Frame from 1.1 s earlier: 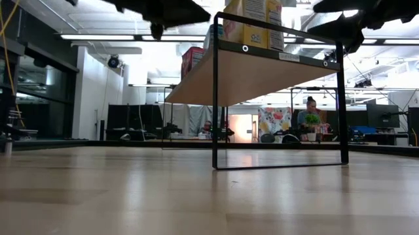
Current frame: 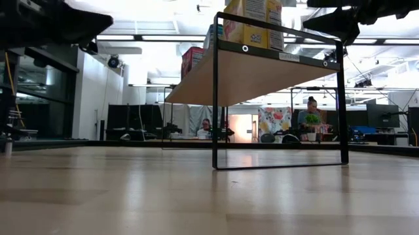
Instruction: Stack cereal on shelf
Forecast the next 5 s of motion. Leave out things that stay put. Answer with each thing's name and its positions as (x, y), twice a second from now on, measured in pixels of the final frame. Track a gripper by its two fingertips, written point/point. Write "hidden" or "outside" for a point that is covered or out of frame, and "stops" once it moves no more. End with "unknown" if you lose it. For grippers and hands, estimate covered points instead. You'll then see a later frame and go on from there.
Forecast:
robot's left gripper: (111, 17)/(111, 17) (108, 38)/(108, 38) (111, 45)/(111, 45) (111, 45)/(111, 45) (111, 45)/(111, 45) (111, 45)/(111, 45) (102, 31)/(102, 31) (96, 45)/(96, 45) stops
robot's right gripper: (307, 3)/(303, 23) (306, 15)/(303, 32) (309, 27)/(309, 28) (313, 31)/(312, 31) (327, 41)/(327, 41) (322, 62)/(322, 62) (323, 60)/(323, 60) stops

